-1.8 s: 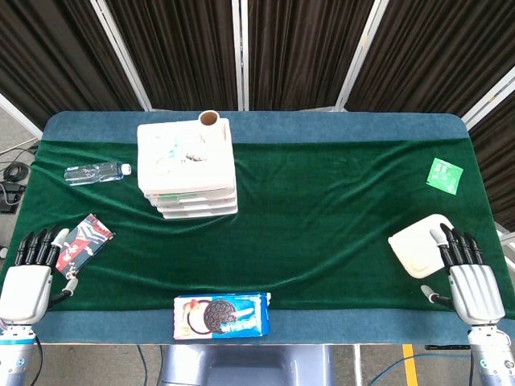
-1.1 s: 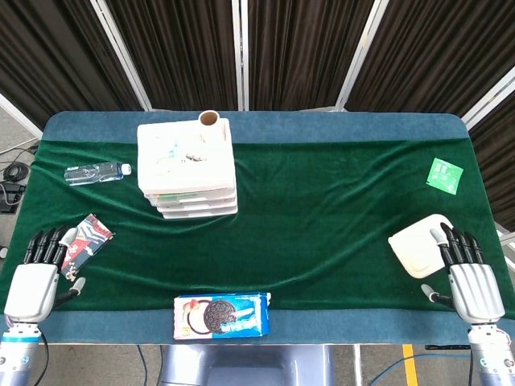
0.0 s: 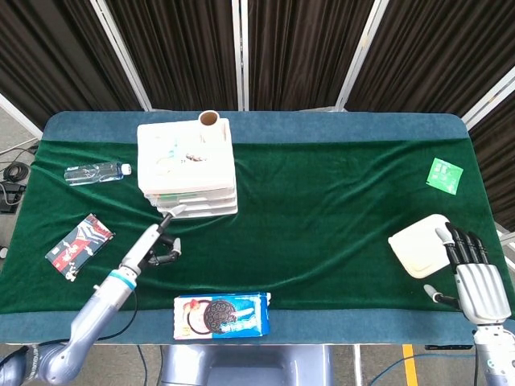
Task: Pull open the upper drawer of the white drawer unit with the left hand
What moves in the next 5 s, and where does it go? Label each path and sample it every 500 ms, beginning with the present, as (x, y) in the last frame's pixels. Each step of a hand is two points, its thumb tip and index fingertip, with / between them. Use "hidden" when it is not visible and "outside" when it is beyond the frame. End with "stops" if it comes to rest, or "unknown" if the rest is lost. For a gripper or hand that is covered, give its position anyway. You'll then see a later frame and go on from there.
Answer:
translucent plastic drawer: (188, 169) (188, 169) (188, 169) (188, 168) (189, 169) (191, 172) (191, 175) (191, 175) (191, 175) (193, 178) (195, 185)
left robot hand: (178, 240)/(185, 206) (188, 233)/(194, 201) (196, 228)/(200, 198) (198, 227)/(203, 196) (201, 229)/(207, 198) (204, 232)/(212, 202) (204, 236)/(214, 206) (202, 235)/(210, 203) (204, 233)/(209, 202) (208, 236)/(212, 206) (209, 243)/(215, 212)

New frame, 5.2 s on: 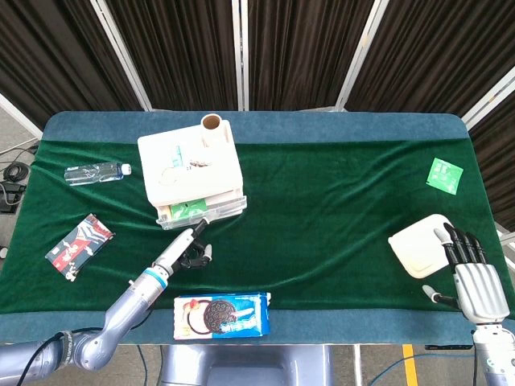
translucent plastic drawer: (196, 187) (198, 195) stops
left robot hand: (209, 246)/(216, 214) (212, 253)/(223, 222) (208, 257)/(221, 227) (199, 272)/(214, 270) (186, 278)/(200, 278) (169, 251)/(184, 240) (174, 243)/(185, 210) (183, 241)/(195, 208) (188, 243)/(194, 214) (190, 246)/(195, 219) (192, 248)/(196, 223)

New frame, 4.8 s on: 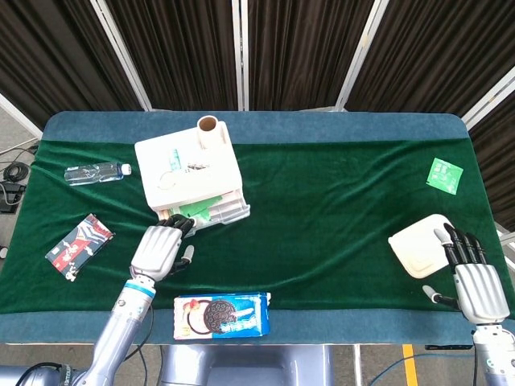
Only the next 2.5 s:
translucent plastic drawer: (197, 196) (199, 200) (201, 205) (203, 210) stops
left robot hand: (192, 247)/(196, 222) (193, 249)/(197, 225) (197, 254)/(202, 231) (200, 258)/(206, 235) (200, 257)/(206, 231) (197, 253)/(200, 223)

